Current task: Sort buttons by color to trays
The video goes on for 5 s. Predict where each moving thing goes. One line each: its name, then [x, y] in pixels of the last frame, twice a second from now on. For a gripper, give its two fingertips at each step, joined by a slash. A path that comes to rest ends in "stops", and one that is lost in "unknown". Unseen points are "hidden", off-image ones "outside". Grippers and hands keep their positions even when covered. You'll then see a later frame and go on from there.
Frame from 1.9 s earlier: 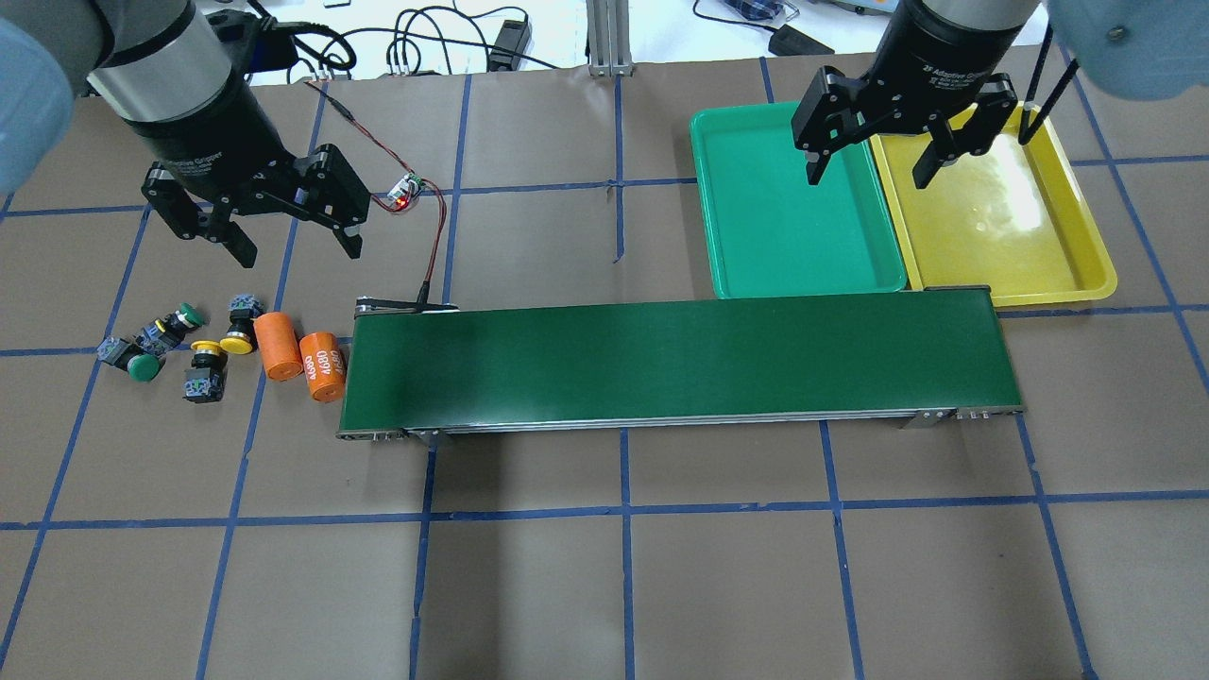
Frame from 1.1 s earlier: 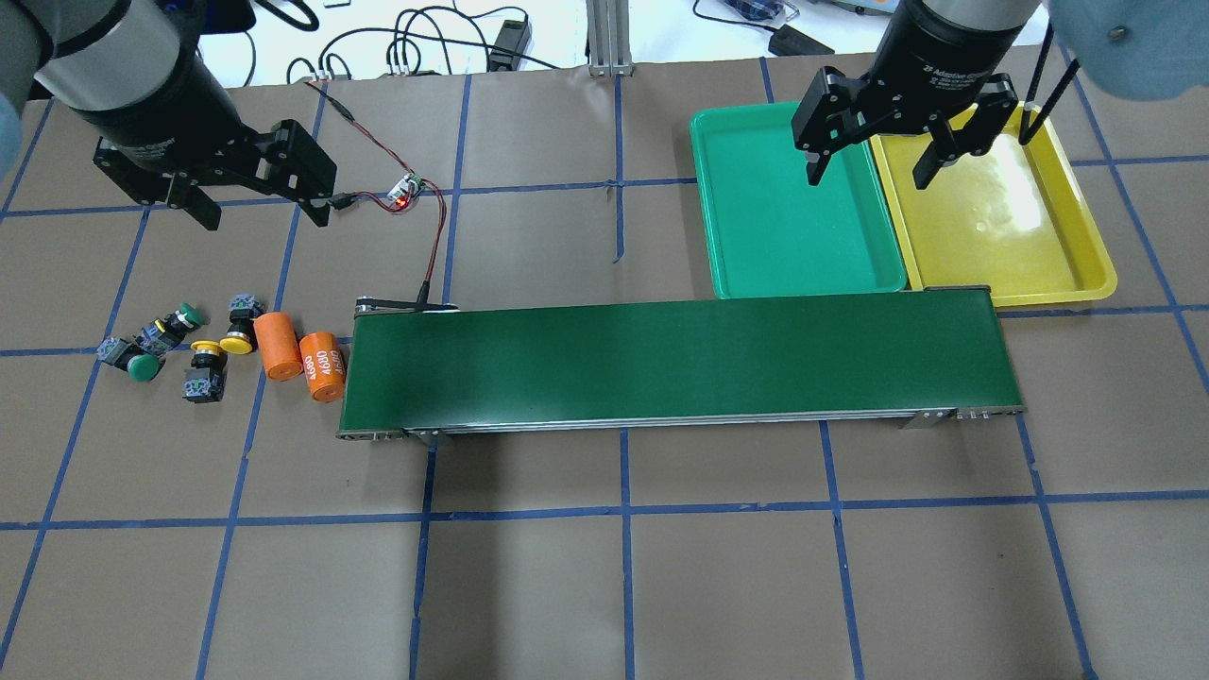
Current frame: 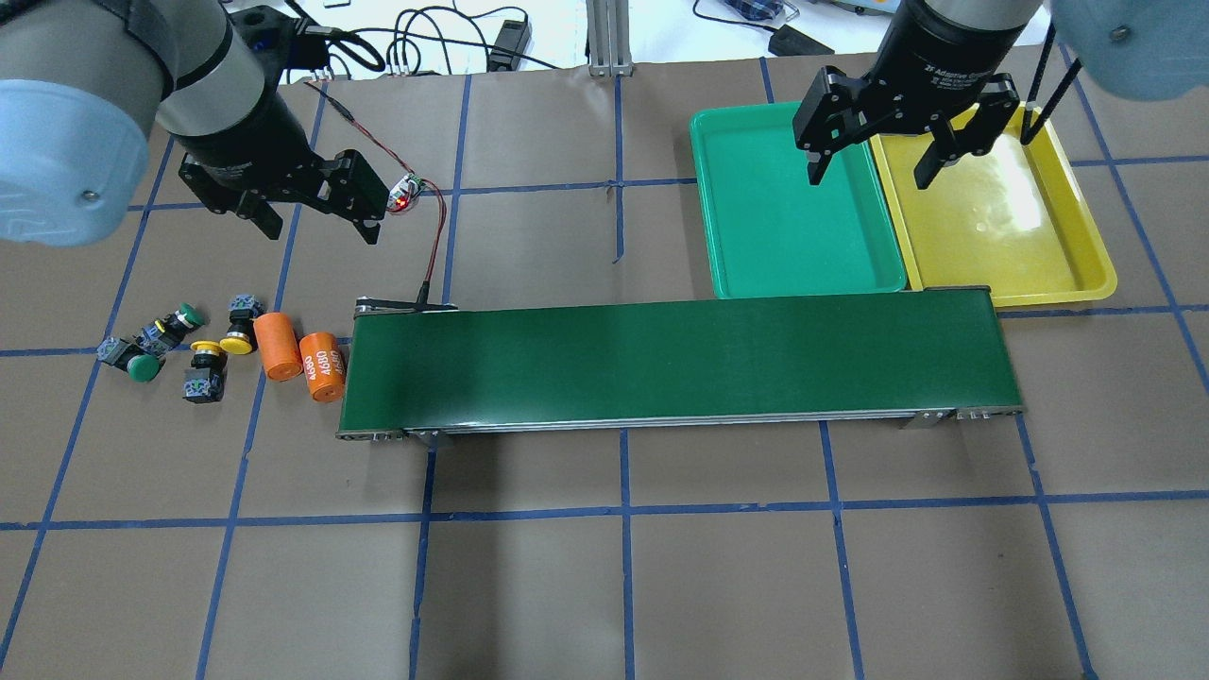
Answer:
plain orange cylinder: [278, 346] [278, 346] [278, 346] [278, 346] [278, 346] [278, 346] [278, 346] [278, 346] [281, 345] [305, 335] [349, 318]
robot's left gripper: [280, 231]/[369, 235] [230, 212]/[322, 221] [189, 242]/[284, 223] [233, 279]/[313, 248] [219, 313]/[288, 277] [230, 335]/[294, 298] [241, 358]/[303, 322] [251, 343]/[310, 311] [258, 342]/[310, 316] [248, 333]/[283, 320] [250, 285]/[284, 265]

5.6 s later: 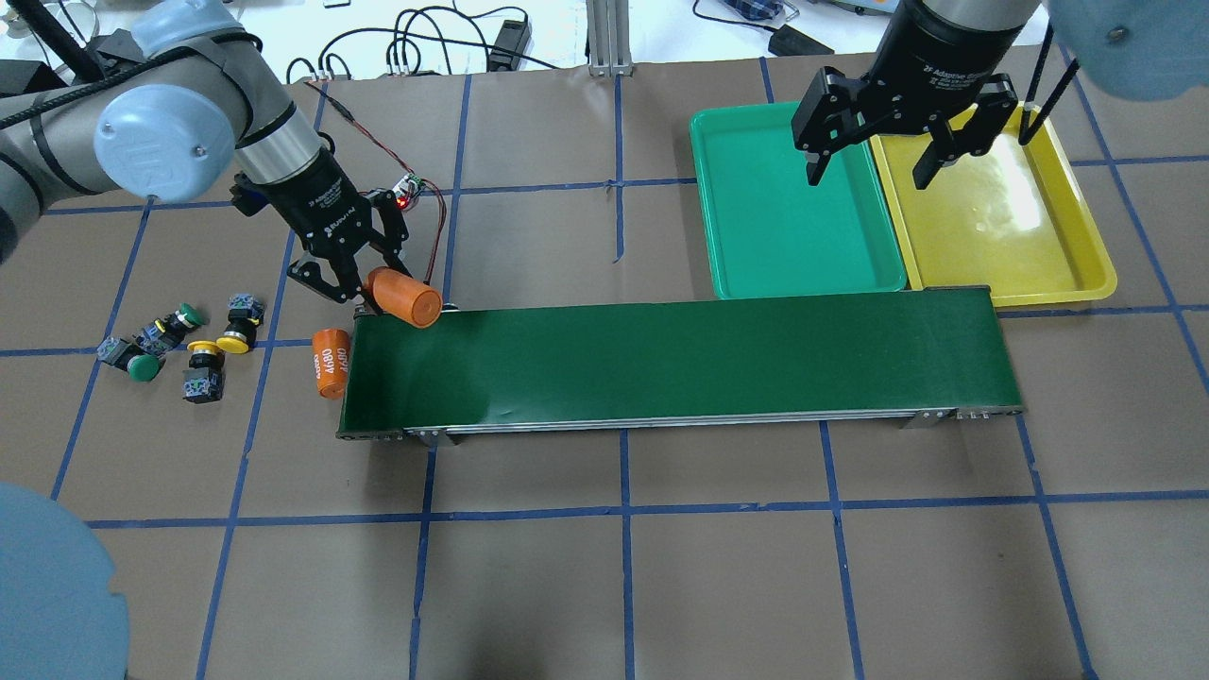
plain orange cylinder: [404, 297] [396, 327] [397, 344] [404, 354] [422, 360] [442, 356] [456, 356] [468, 357] [482, 357] [493, 355] [512, 355]
robot's left gripper: [378, 311]/[404, 282] [370, 349]/[394, 322] [356, 358]/[388, 326] [328, 345]/[378, 297] [247, 331]/[309, 289] [256, 339]/[317, 309] [265, 343]/[325, 315] [282, 346]/[338, 317] [287, 351]/[344, 324] [291, 361]/[345, 332] [281, 363]/[334, 333]

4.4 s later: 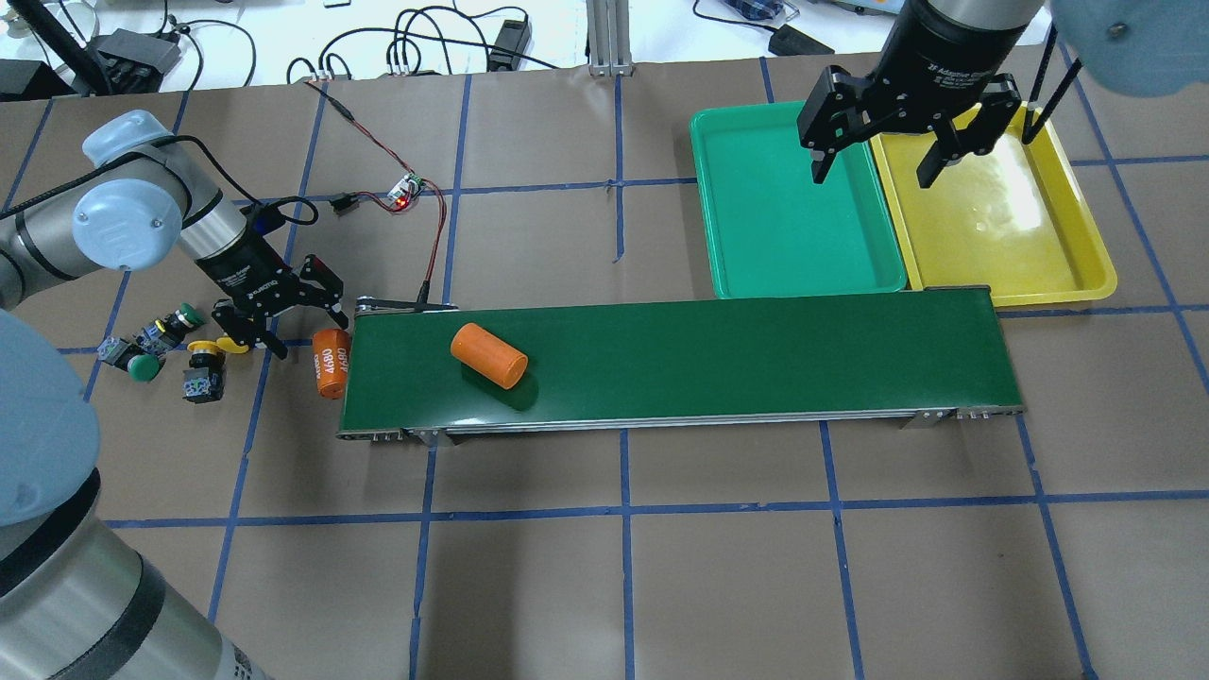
plain orange cylinder: [489, 355] [508, 355] [524, 354] [538, 353] [555, 353] [576, 352] [594, 351] [610, 351] [621, 349] [645, 349] [658, 349]
orange cylinder with white print: [331, 363] [322, 366] [321, 366] [321, 366] [310, 358] [285, 340] [288, 328] [322, 323] [366, 327] [411, 343] [424, 344]
robot's left gripper: [292, 359]/[346, 331] [284, 363]/[337, 333] [276, 369]/[330, 337] [282, 374]/[336, 342] [293, 379]/[342, 351] [291, 365]/[321, 348] [253, 320]/[285, 299] [309, 339]/[337, 312] [382, 347]/[406, 317] [396, 353]/[420, 322] [353, 347]/[398, 294]

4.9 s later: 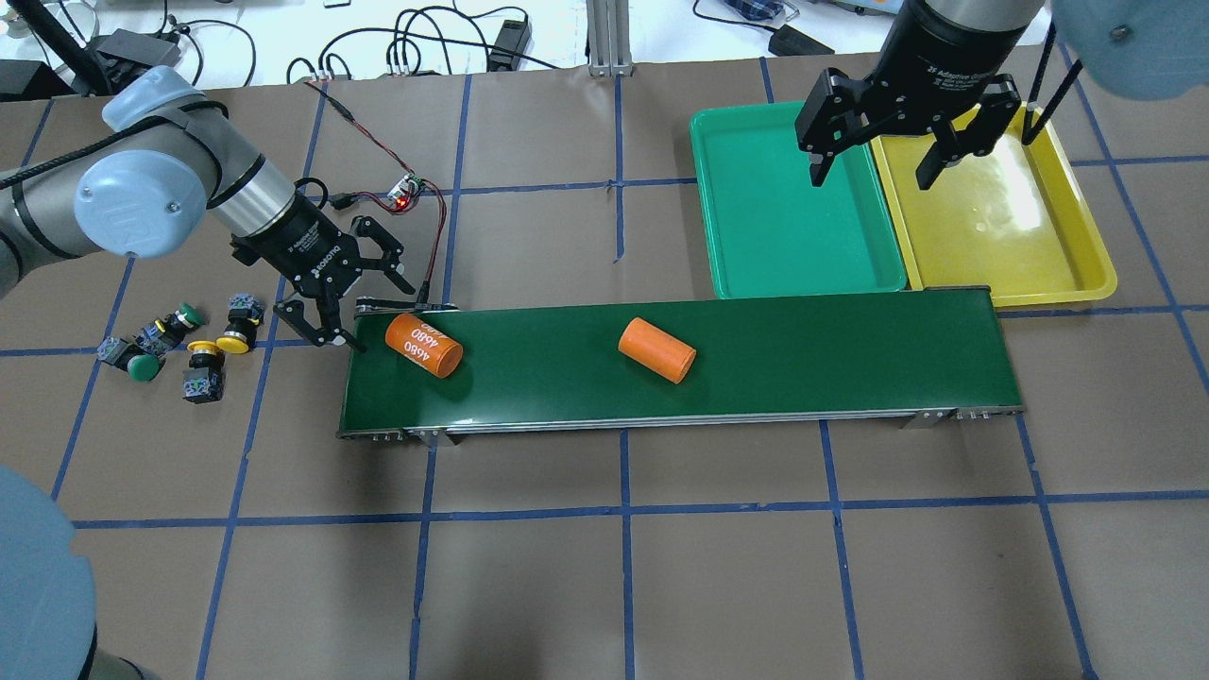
plain orange cylinder: [657, 349] [666, 349] [689, 349] [704, 348] [720, 347] [737, 346] [753, 346] [767, 346] [784, 345] [801, 344] [819, 344]
orange cylinder with white print: [423, 344] [433, 344] [455, 345] [466, 348] [479, 350] [495, 351] [510, 351] [524, 351] [540, 350] [556, 350] [572, 349]
yellow push button: [240, 323] [240, 323] [240, 323] [240, 323] [239, 322] [239, 320] [241, 316] [262, 306] [326, 321] [390, 335] [427, 345]
robot's left gripper: [363, 348]/[407, 295] [228, 321]/[282, 271] [197, 307]/[256, 279] [207, 302]/[264, 295] [223, 308]/[275, 305] [232, 313]/[271, 310] [235, 307]/[261, 305] [259, 291]/[287, 284] [332, 301]/[361, 290] [376, 339]/[403, 321] [408, 353]/[428, 331]

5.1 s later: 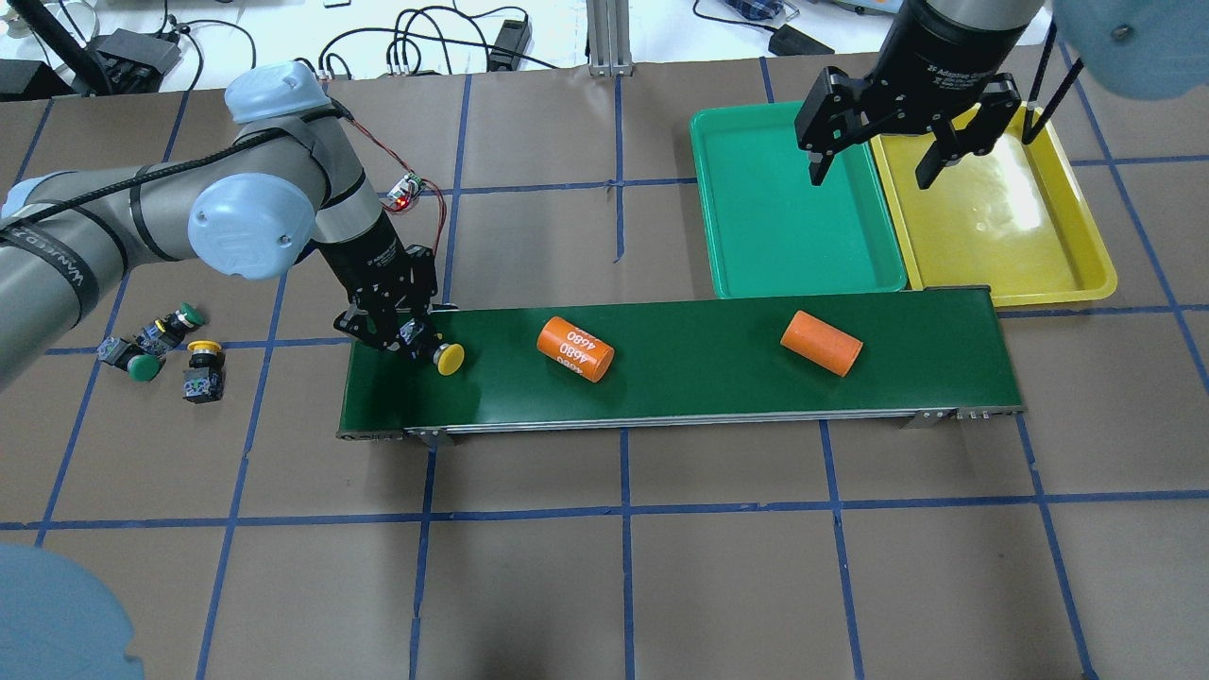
plain orange cylinder: [822, 344] [837, 342] [852, 342] [867, 342] [880, 342] [898, 340] [912, 340] [926, 340] [941, 340] [959, 338] [977, 338]
orange cylinder with white print: [574, 349] [590, 349] [604, 349] [617, 349] [630, 349] [647, 349] [661, 348] [676, 348] [690, 347] [707, 346] [725, 346]
yellow push button: [431, 346] [441, 353] [456, 353] [470, 353] [482, 353] [498, 353] [511, 351] [527, 351] [541, 351] [556, 350] [574, 349]
yellow push button: [204, 372] [204, 372] [204, 372] [204, 372] [204, 372] [204, 372] [204, 372] [201, 370] [225, 344] [312, 315] [436, 314]
robot's left gripper: [408, 355]/[428, 333] [390, 356]/[425, 316] [304, 339]/[359, 292] [166, 351]/[232, 317] [133, 371]/[200, 353] [152, 378]/[215, 364] [164, 384]/[224, 370] [186, 379]/[220, 371] [223, 351]/[251, 338] [322, 329]/[348, 309] [438, 334]/[458, 310]

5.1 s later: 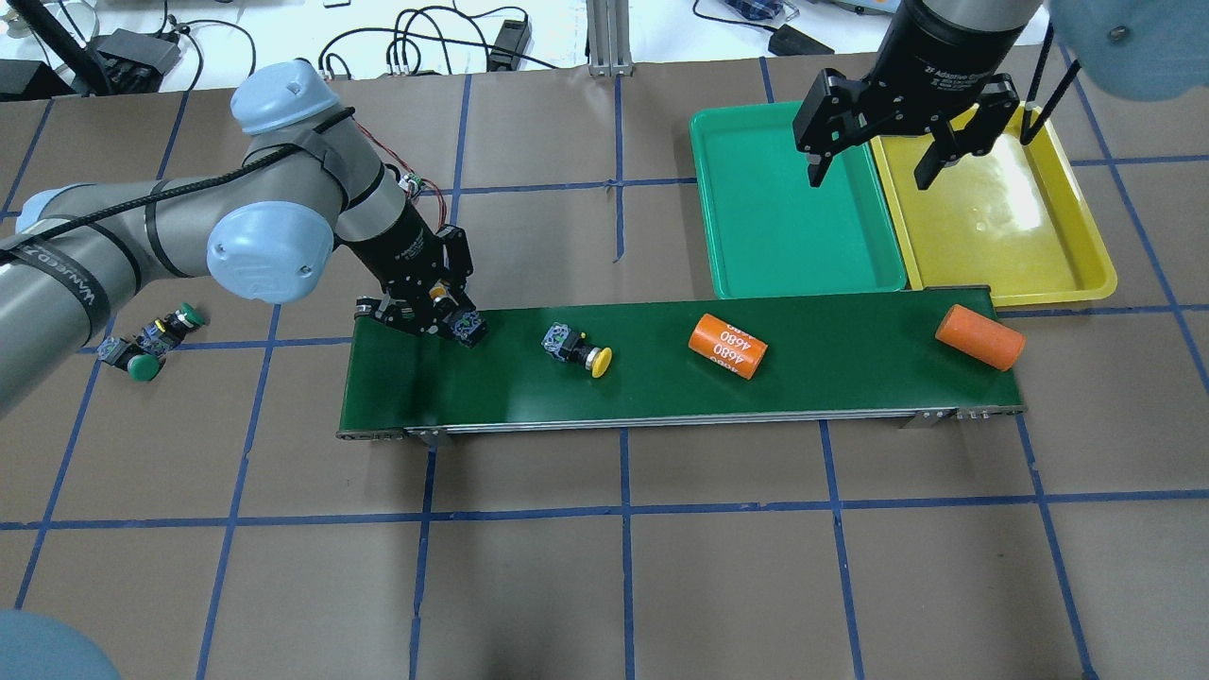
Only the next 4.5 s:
plain orange cylinder: [980, 338] [998, 336] [1027, 336] [1094, 357] [1131, 392] [1167, 427] [1190, 451] stops
orange cylinder with white print: [727, 346] [745, 346] [759, 346] [774, 344] [790, 344] [805, 344] [821, 344] [836, 345] [851, 347] [867, 348]
yellow push button: [576, 349] [593, 349] [608, 348] [623, 348] [639, 347] [654, 346] [668, 346] [683, 346] [699, 344] [716, 344]
yellow push button: [455, 314] [474, 331] [490, 331] [504, 331] [520, 330] [535, 329] [549, 329] [564, 329] [580, 329] [596, 327]
green push button: [172, 329] [172, 329] [172, 329] [172, 329] [172, 329] [172, 329] [172, 329] [166, 324] [196, 302] [262, 313]
robot's left gripper: [447, 335]/[466, 311] [451, 350]/[482, 307] [351, 322]/[399, 267] [175, 317]/[236, 283] [103, 313]/[164, 314] [119, 314]/[166, 335] [138, 320]/[179, 346] [159, 329]/[176, 340] [186, 308]/[202, 318] [269, 323]/[283, 336]
robot's right gripper: [817, 178]/[915, 182] [816, 178]/[914, 182] [817, 177]/[915, 181] [817, 177]/[915, 181] [817, 177]/[916, 181] [823, 175]/[922, 179] [814, 217]/[913, 222] [802, 255]/[896, 270] [796, 284]/[884, 290] [798, 336]/[867, 321]

